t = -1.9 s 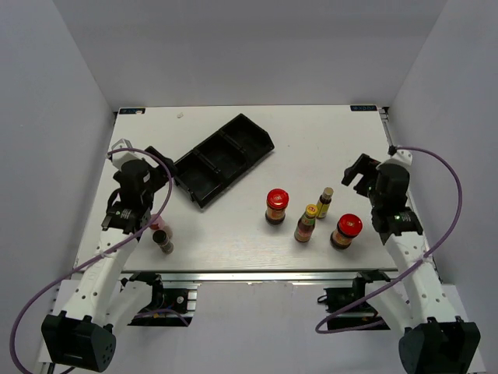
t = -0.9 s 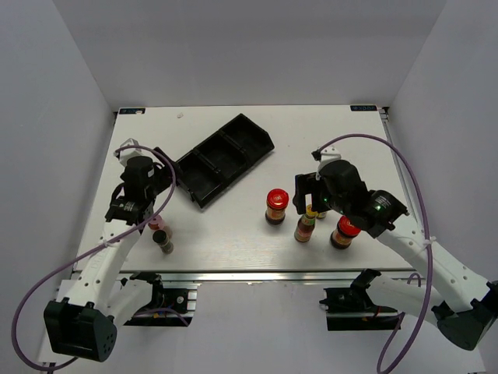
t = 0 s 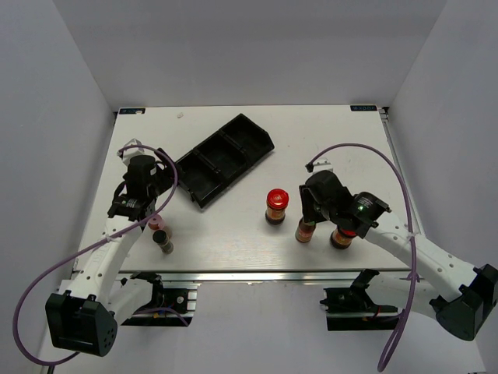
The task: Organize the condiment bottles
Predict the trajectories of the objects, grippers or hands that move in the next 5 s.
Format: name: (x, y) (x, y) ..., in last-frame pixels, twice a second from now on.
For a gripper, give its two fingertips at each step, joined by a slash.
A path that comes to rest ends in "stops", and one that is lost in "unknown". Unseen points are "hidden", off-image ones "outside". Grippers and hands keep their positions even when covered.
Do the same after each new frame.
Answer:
yellow-capped red sauce bottle: (307, 224) (308, 216) (291, 170) (262, 130) (249, 121) (243, 120) (243, 126) stops
robot's left gripper: (158, 181)/(179, 167) (158, 181)/(179, 167) (159, 178)/(180, 164) (159, 177)/(180, 163) (160, 177)/(181, 164) (161, 177)/(182, 164) (162, 178)/(183, 164) (163, 178)/(184, 165) (171, 179)/(192, 167) (183, 184)/(206, 174) (180, 182)/(202, 172)
robot's right gripper: (304, 211)/(316, 208) (309, 207)/(320, 205) (287, 156)/(298, 154) (255, 107)/(265, 105) (247, 104)/(256, 102) (239, 102)/(248, 100) (238, 110)/(246, 109) (228, 100)/(250, 95) (280, 127)/(307, 129) (312, 185)/(337, 189) (323, 194)/(332, 196)

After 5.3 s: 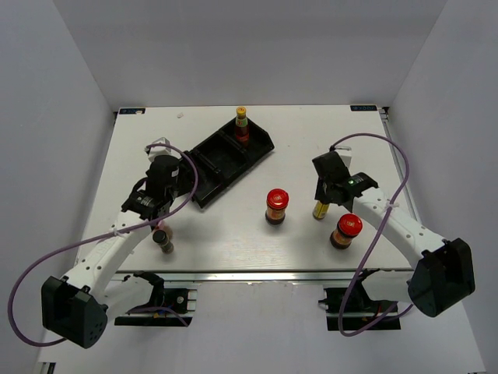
small yellow-label bottle: (324, 203) (289, 164) (264, 136) (258, 136) (255, 139) stops
red-lidded jar: (276, 206) (276, 206) (276, 206) (276, 206) (276, 206) (276, 206) (276, 206) (277, 203) (277, 203) (275, 199) (257, 183)
robot's left gripper: (179, 182)/(202, 172) (180, 181)/(203, 172) (179, 174)/(202, 165) (179, 176)/(203, 167) (179, 176)/(203, 167) (183, 176)/(207, 168) (249, 191)/(272, 201) (262, 195)/(283, 207) (267, 189)/(288, 201) (267, 188)/(285, 198) (247, 174)/(266, 181)
robot's right gripper: (322, 194)/(331, 195) (288, 148)/(296, 147) (259, 126)/(267, 124) (254, 132)/(262, 130) (243, 133)/(263, 126) (260, 133)/(283, 128) (331, 171)/(357, 180) (339, 177)/(364, 186) (339, 179)/(365, 188) (339, 180)/(365, 189) (338, 184)/(364, 192)

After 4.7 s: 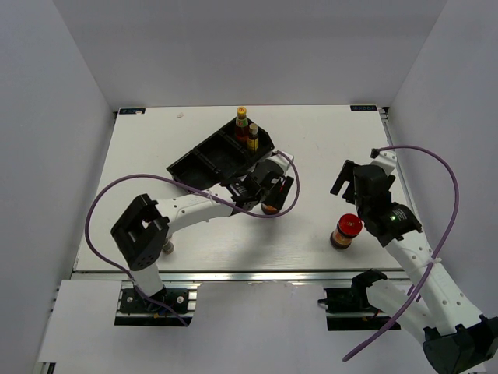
red-lidded jar: (273, 198) (246, 173) (230, 150) (220, 141) (219, 143) stops
red-lidded jar: (345, 231) (345, 231) (345, 231) (345, 231) (345, 231) (345, 231) (345, 231) (345, 231) (344, 230) (322, 212) (280, 183)
robot's left gripper: (265, 187)/(283, 197) (234, 163)/(254, 167) (213, 139)/(233, 141) (209, 137)/(228, 139) (208, 138)/(226, 139) (203, 135)/(226, 135) (202, 127)/(227, 125) (190, 157)/(214, 151) (183, 161)/(207, 154) (175, 169)/(199, 160) (170, 184)/(193, 171)
robot's right gripper: (339, 181)/(365, 189) (338, 184)/(364, 192) (338, 184)/(364, 192) (339, 185)/(365, 193) (335, 191)/(361, 197) (334, 204)/(360, 210) (335, 211)/(361, 219) (336, 221)/(360, 230) (338, 222)/(359, 228) (299, 198)/(320, 197) (246, 159)/(264, 154)

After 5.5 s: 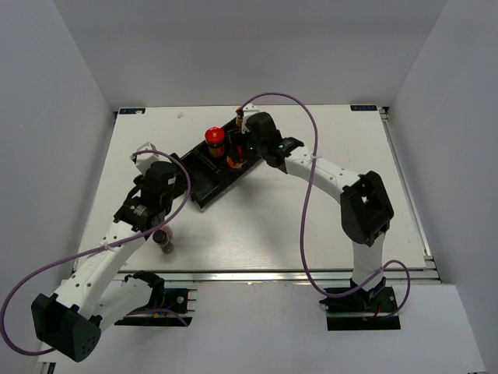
red-lidded jar: (238, 154) (230, 153) stops
pink-capped spice shaker: (160, 228) (160, 228) (160, 228) (160, 228) (160, 228) (160, 228) (160, 228) (160, 228) (162, 227) (165, 223) (173, 186)
robot's left gripper: (167, 185)/(190, 172) (167, 188)/(190, 174) (166, 194)/(188, 180) (159, 212)/(181, 195) (151, 220)/(174, 203) (149, 222)/(170, 205) (147, 223)/(167, 206) (148, 225)/(168, 208) (149, 228)/(168, 212) (155, 224)/(166, 214) (161, 170)/(174, 161)
robot's right gripper: (229, 154)/(246, 147) (222, 155)/(239, 148) (217, 151)/(237, 141) (222, 141)/(244, 133) (255, 162)/(279, 157) (271, 165)/(297, 162) (279, 167)/(304, 166) (284, 168)/(310, 167) (287, 167)/(313, 167) (290, 167)/(316, 167) (294, 171)/(321, 171)

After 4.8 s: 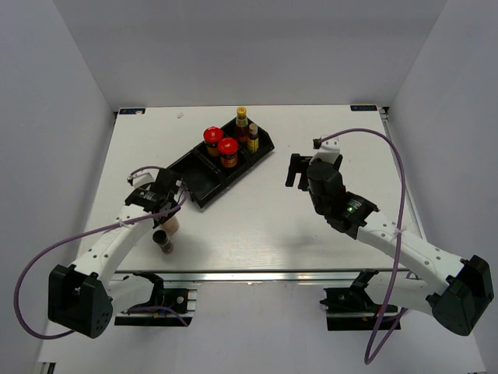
pink-capped spice shaker: (167, 221) (180, 168) (187, 153) (188, 153) (188, 154) (190, 160) (191, 165) stops
robot's left gripper: (156, 219)/(168, 210) (167, 153)/(181, 146) (180, 150)/(193, 145) (180, 150)/(193, 145) (179, 151)/(192, 146) (182, 158)/(195, 154) (184, 163)/(196, 159) (177, 164)/(199, 157) (170, 159)/(194, 147) (148, 222)/(171, 205) (151, 247)/(172, 231)
robot's right gripper: (290, 167)/(317, 167) (299, 171)/(326, 172) (310, 175)/(337, 178) (315, 180)/(342, 183) (314, 180)/(342, 183) (316, 181)/(343, 184) (317, 181)/(344, 184) (318, 182)/(345, 185) (314, 184)/(341, 187) (307, 190)/(333, 191) (302, 195)/(328, 195)

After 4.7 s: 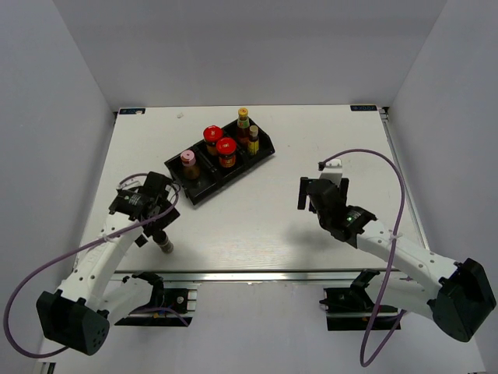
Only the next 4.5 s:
black-capped spice shaker: (163, 242) (163, 242) (167, 237) (186, 190) (196, 172) (199, 172) stops
robot's left gripper: (147, 238)/(169, 221) (155, 244)/(171, 231) (158, 239)/(169, 231) (177, 188)/(188, 181) (186, 169)/(197, 163) (191, 171)/(202, 165) (187, 172)/(207, 163) (167, 163)/(190, 149) (140, 207)/(160, 187) (142, 207)/(161, 187)

